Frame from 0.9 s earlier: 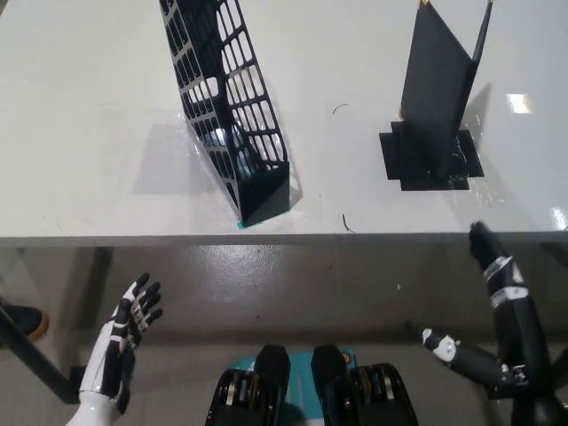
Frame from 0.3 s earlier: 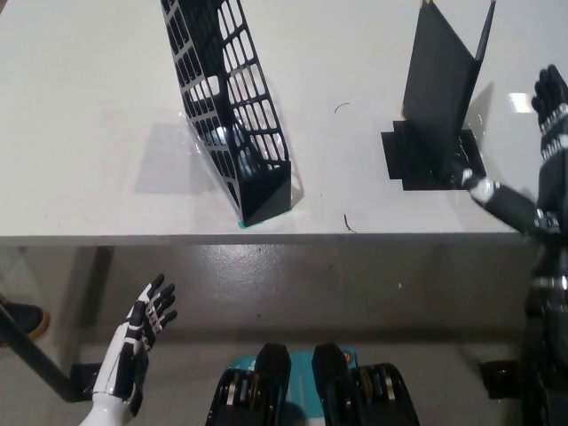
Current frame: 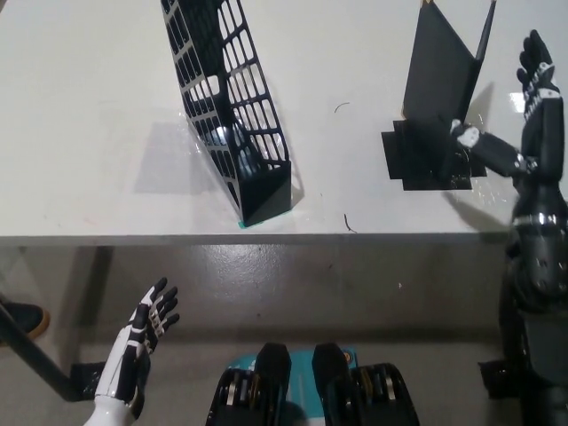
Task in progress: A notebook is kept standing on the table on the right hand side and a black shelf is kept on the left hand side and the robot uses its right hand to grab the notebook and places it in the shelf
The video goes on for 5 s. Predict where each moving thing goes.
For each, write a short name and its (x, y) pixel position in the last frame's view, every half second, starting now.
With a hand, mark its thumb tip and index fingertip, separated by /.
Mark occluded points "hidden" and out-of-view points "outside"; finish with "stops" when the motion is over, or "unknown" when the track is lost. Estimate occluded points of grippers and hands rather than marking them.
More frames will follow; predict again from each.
black notebook: (438, 89) (438, 89) (439, 70) (430, 68) (443, 34) (399, 2) hidden (254, 3) (235, 20) (224, 67) (222, 85)
left robot hand: (144, 304)/(165, 279) (144, 312)/(165, 288) (144, 316)/(165, 291) (143, 317)/(164, 291) (146, 320)/(166, 296) (147, 322)/(167, 299) (148, 319)/(167, 295) (148, 318)/(167, 294) (152, 318)/(173, 294) stops
right robot hand: (440, 118)/(534, 31) (418, 90)/(498, 30) (439, 48)/(491, 42) (443, 35)/(497, 43) (457, 0)/(521, 0) (426, 0)/(484, 0) outside outside (229, 0)/(268, 0) (186, 5)/(235, 0) (150, 19)/(218, 0)

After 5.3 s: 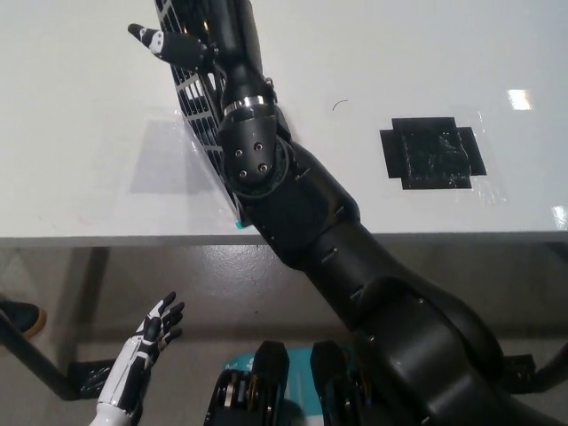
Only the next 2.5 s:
right robot hand: (129, 28)/(209, 0) outside (377, 0)/(524, 0) (387, 98)/(508, 61) (402, 260)/(483, 162) (382, 342)/(439, 263)

